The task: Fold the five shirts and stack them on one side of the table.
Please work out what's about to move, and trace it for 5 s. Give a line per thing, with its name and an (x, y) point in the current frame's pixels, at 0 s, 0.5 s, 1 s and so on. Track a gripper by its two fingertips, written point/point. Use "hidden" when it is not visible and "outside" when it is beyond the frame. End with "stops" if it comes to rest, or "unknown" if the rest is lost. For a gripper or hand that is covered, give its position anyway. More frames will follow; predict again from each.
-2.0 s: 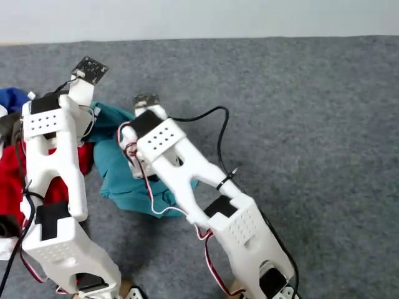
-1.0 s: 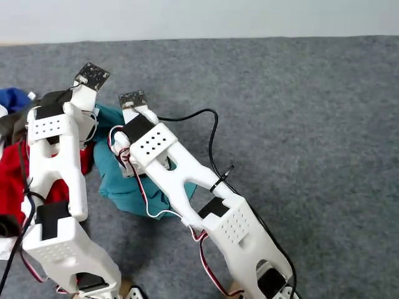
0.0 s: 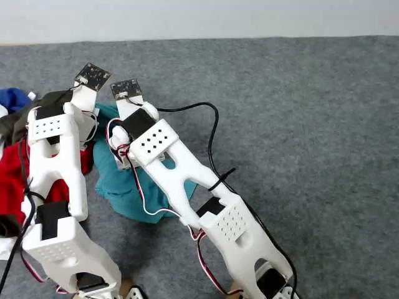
teal printed T-shirt: (136, 168) (137, 172) (137, 173) (137, 173) (137, 171) (136, 170) (136, 168) (137, 164) (144, 155) (165, 132) (206, 118)
left gripper: (82, 133)/(87, 137) (82, 133)/(87, 137) (82, 133)/(87, 137) (82, 133)/(87, 137) (81, 133)/(87, 137) (81, 133)/(86, 137) (80, 131)/(85, 135) (78, 128)/(84, 133) (76, 116)/(81, 121) (67, 88)/(73, 93) (63, 64)/(70, 72)
right gripper: (147, 157)/(132, 163) (137, 164)/(124, 171) (133, 163)/(120, 171) (131, 155)/(119, 162) (133, 157)/(123, 163) (136, 162)/(128, 166) (141, 155)/(134, 158) (148, 140)/(141, 143) (177, 112)/(170, 114) (239, 69)/(231, 69) (314, 49)/(302, 49)

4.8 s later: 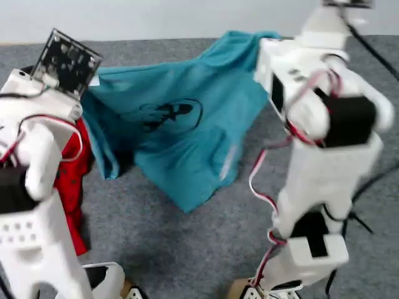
teal printed T-shirt: (183, 116) (240, 121) (221, 174) (231, 176) (241, 178) (244, 171) (247, 162) (238, 157) (233, 155) (234, 157) (235, 159)
left gripper: (56, 67)/(64, 73) (72, 60)/(79, 69) (44, 80)/(52, 91) (57, 86)/(62, 97) (70, 92)/(72, 102) (98, 101)/(101, 110) (130, 112)/(135, 119) (142, 81)/(147, 87) (151, 65)/(156, 71) (156, 73)/(160, 78) (161, 81)/(165, 86)
right gripper: (277, 45)/(267, 45) (370, 55)/(356, 54) (398, 146)/(393, 141) (398, 160)/(394, 153) (398, 173)/(395, 166) (374, 131)/(369, 127) (344, 74)/(337, 75) (323, 87)/(316, 89) (311, 98)/(304, 99) (313, 105)/(306, 106) (315, 111)/(309, 113)

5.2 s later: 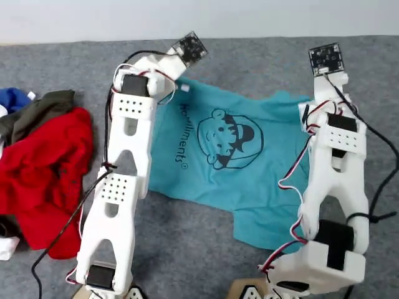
teal printed T-shirt: (236, 159) (235, 165) (233, 171) (233, 176) stops
left gripper: (163, 84)/(166, 89) (158, 103)/(161, 108) (153, 121)/(156, 127) (147, 137)/(150, 143) (140, 142)/(143, 148) (140, 145)/(143, 151) (138, 152)/(141, 158) (133, 158)/(135, 169) (127, 146)/(127, 161) (134, 128)/(138, 139) (150, 131)/(157, 137)
right gripper: (316, 114)/(310, 115) (308, 132)/(302, 133) (299, 149)/(293, 152) (293, 167)/(288, 170) (292, 198)/(286, 201) (294, 211)/(288, 214) (294, 216)/(288, 220) (294, 220)/(286, 225) (298, 209)/(285, 217) (301, 185)/(287, 190) (304, 174)/(289, 177)

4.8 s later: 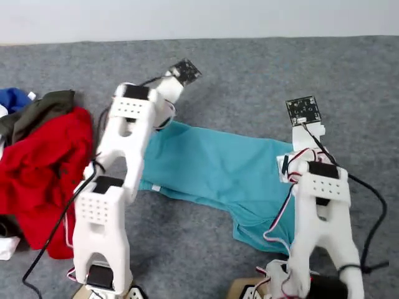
left gripper: (149, 129)/(156, 135) (149, 134)/(155, 140) (138, 134)/(147, 141) (146, 133)/(153, 139) (150, 130)/(158, 137) (143, 122)/(151, 129) (135, 112)/(144, 119) (125, 95)/(135, 103) (106, 107)/(117, 115) (89, 127)/(100, 135) (84, 140)/(95, 149)
right gripper: (303, 173)/(289, 176) (306, 174)/(291, 177) (313, 171)/(299, 173) (307, 170)/(292, 172) (302, 169)/(287, 172) (302, 169)/(287, 172) (299, 170)/(284, 173) (287, 180)/(272, 185) (285, 205)/(271, 211) (281, 216)/(267, 222) (274, 229)/(261, 236)

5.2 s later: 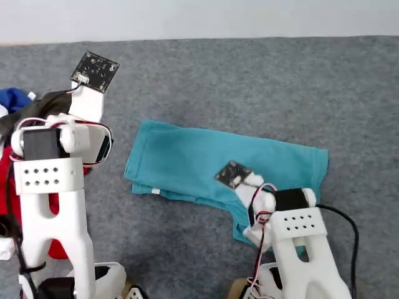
left gripper: (84, 145)/(95, 154) (84, 143)/(96, 152) (87, 144)/(99, 153) (88, 147)/(100, 157) (89, 152)/(101, 162) (82, 154)/(94, 163) (86, 154)/(98, 163) (93, 154)/(105, 164) (96, 155)/(108, 165) (99, 156)/(111, 166) (134, 163)/(145, 173)
right gripper: (270, 232)/(257, 241) (279, 206)/(267, 214) (257, 226)/(247, 237) (271, 230)/(261, 239) (294, 229)/(282, 236) (312, 239)/(298, 241) (316, 248)/(302, 247) (312, 244)/(298, 242) (307, 233)/(294, 230) (302, 223)/(289, 219) (334, 231)/(322, 226)

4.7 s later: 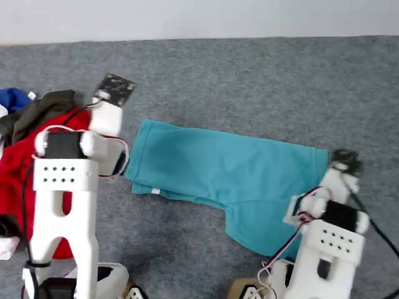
left gripper: (100, 156)/(112, 166) (157, 167)/(167, 177) (196, 190)/(200, 204) (231, 216)/(229, 235) (239, 220)/(235, 239) (246, 224)/(241, 244) (249, 223)/(243, 242) (253, 221)/(246, 240) (254, 223)/(251, 232) (256, 216)/(254, 222) (259, 206)/(257, 213)
right gripper: (300, 219)/(287, 214) (357, 240)/(345, 233) outside outside outside outside outside outside outside outside outside

